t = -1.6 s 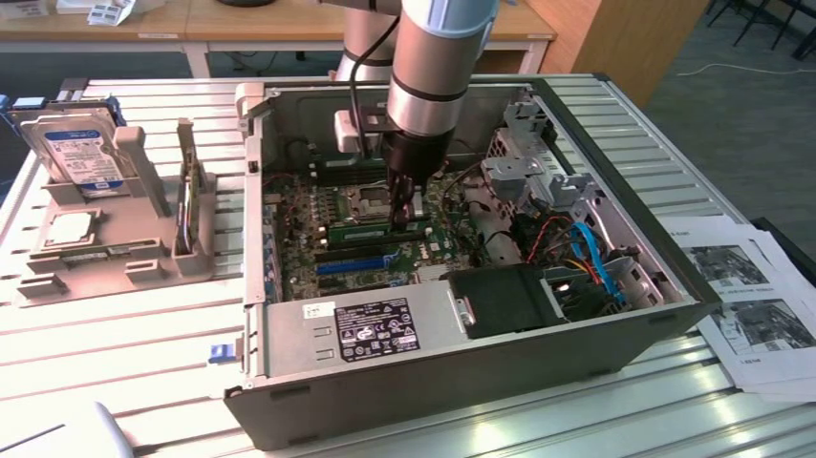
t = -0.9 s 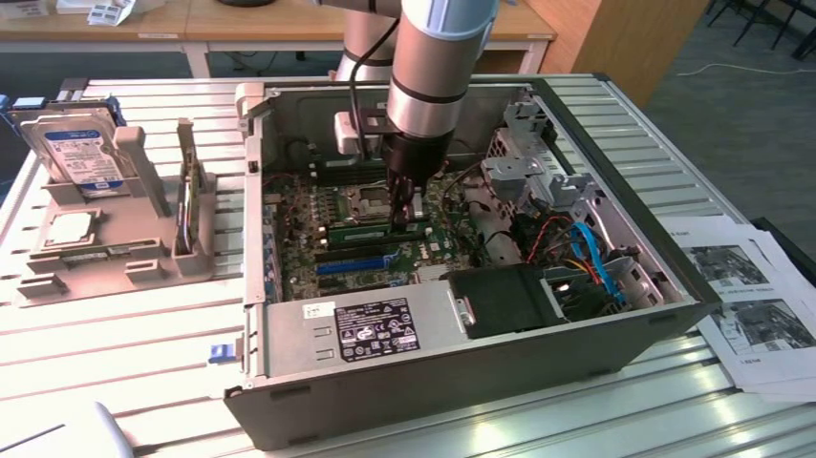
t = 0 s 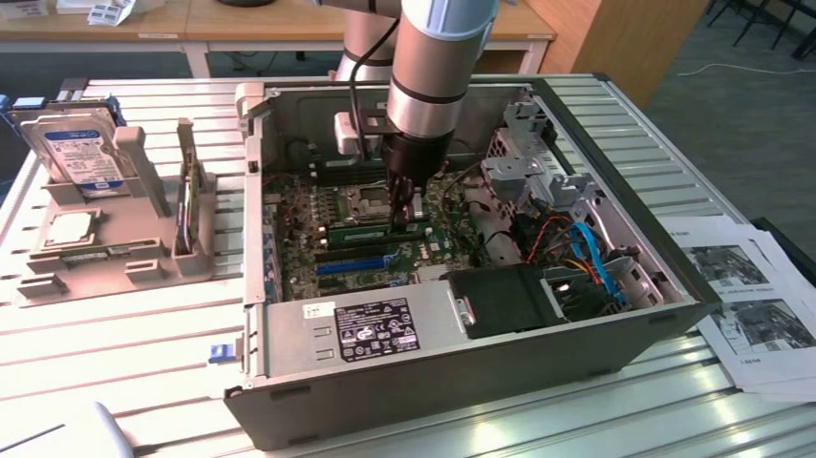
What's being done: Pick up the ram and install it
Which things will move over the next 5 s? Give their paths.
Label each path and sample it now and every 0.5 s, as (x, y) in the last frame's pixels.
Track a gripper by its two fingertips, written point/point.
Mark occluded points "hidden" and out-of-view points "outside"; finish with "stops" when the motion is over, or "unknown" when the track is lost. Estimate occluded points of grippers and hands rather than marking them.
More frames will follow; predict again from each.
gripper: (420, 237)/(421, 239) (420, 234)/(422, 242) (419, 232)/(422, 244) (419, 231)/(422, 243) (420, 228)/(423, 240) (421, 224)/(424, 237) (422, 219)/(425, 231) (423, 213)/(426, 225) (424, 207)/(428, 220) (426, 201)/(429, 214) (427, 195)/(430, 207)

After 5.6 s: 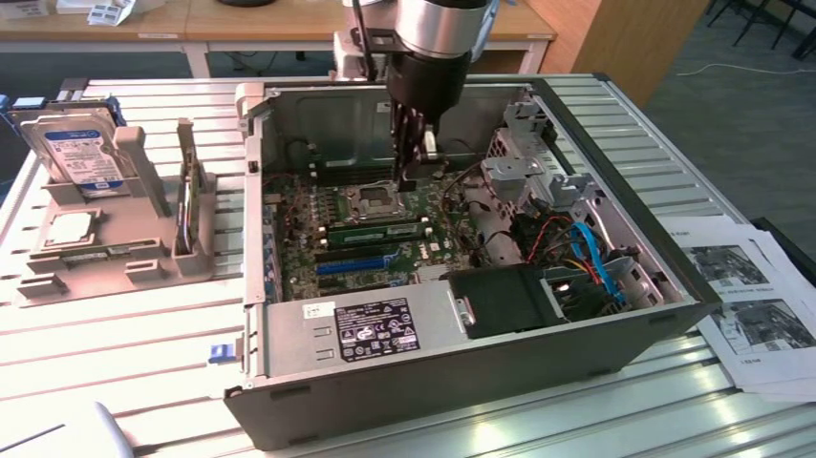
gripper: (428, 187)/(432, 200) (430, 181)/(434, 194) (431, 177)/(435, 189) (432, 173)/(436, 186) (433, 171)/(436, 184) stops

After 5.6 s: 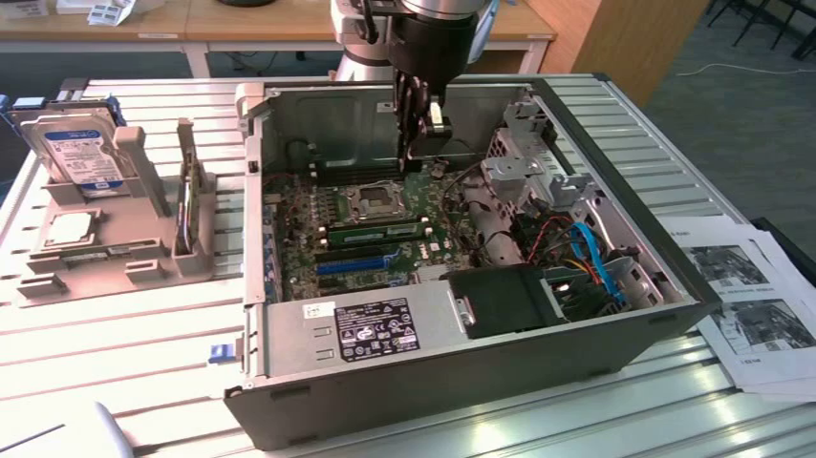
gripper: (434, 167)/(438, 180) (434, 168)/(438, 179) (436, 173)/(437, 174) (436, 173)/(436, 174) (436, 173)/(436, 174) (450, 173)/(450, 173) (458, 173)/(458, 173) (463, 172)/(463, 172) stops

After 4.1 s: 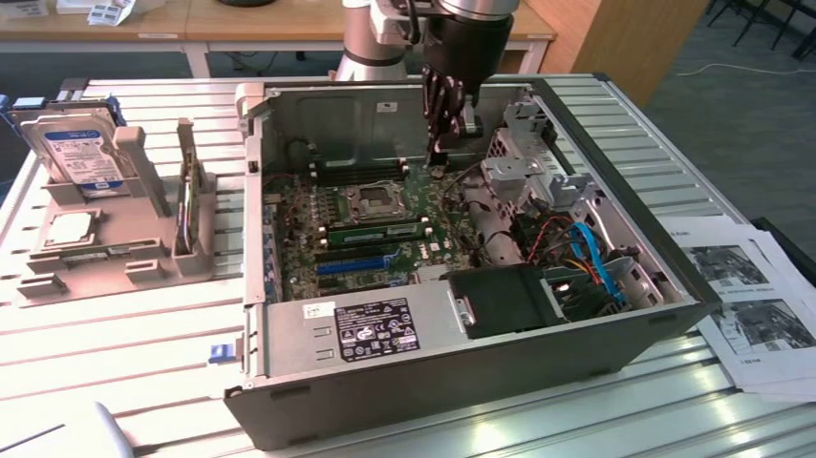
gripper: (464, 172)/(464, 172) (463, 175)/(463, 175) (462, 179)/(462, 179) (461, 182)/(461, 182) (461, 185)/(461, 185) (460, 188)/(460, 188) (459, 191)/(459, 191) (458, 193)/(458, 193) (458, 196)/(458, 196) stops

